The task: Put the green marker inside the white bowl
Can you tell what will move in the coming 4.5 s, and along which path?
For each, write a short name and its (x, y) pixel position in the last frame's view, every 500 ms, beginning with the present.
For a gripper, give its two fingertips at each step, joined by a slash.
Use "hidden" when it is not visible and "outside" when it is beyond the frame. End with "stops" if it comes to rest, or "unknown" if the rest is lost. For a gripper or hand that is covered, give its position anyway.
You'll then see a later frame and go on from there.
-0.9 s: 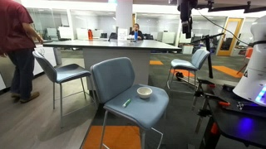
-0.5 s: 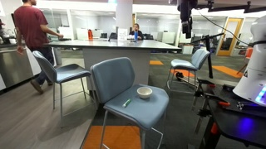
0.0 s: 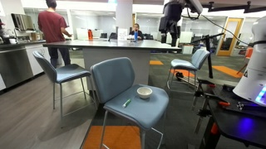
green marker: (127, 103) (127, 103) (127, 103) (127, 103) (127, 103) (127, 103) (126, 103) (128, 100) (134, 95) (139, 89)
black robot gripper: (163, 43)/(174, 46) (144, 65)/(157, 67) (127, 84)/(142, 86) (122, 94)/(135, 96) (121, 98)/(132, 101) (122, 102)/(130, 105) (124, 103)/(128, 105) (127, 100)/(129, 102) (133, 95)/(135, 96) (138, 89)/(140, 90)

